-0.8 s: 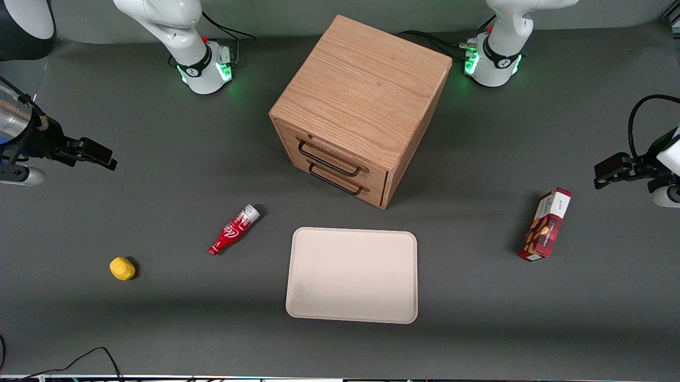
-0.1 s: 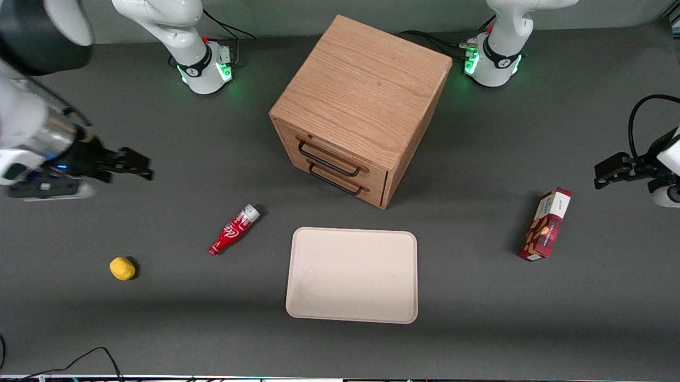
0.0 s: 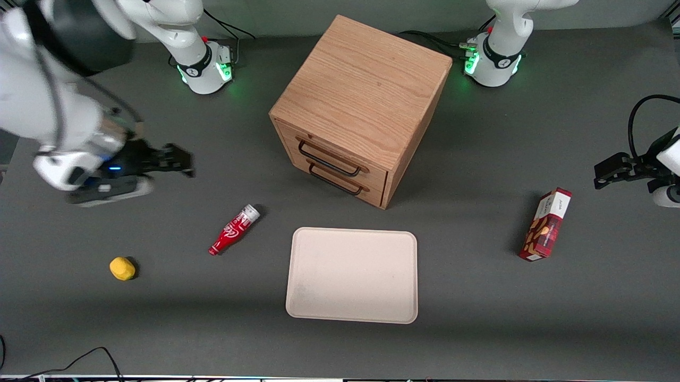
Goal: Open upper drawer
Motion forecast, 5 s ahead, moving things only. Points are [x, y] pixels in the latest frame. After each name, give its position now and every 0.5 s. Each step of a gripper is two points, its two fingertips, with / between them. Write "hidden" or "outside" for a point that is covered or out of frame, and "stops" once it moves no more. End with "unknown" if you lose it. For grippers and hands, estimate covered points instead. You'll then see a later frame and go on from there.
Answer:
wooden upper drawer: [354, 112] [354, 112] [354, 112] [354, 112] [333, 149] [315, 182] [309, 191] [306, 196] stops
gripper: [153, 182]/[191, 174] [265, 186]/[291, 158] [297, 184]/[316, 154] [312, 190]/[328, 161] [297, 220]/[314, 190] [261, 268]/[284, 239] [253, 276]/[278, 248] [248, 281]/[274, 255] [243, 272]/[267, 247] [154, 255]/[186, 231] [84, 173]/[124, 170]

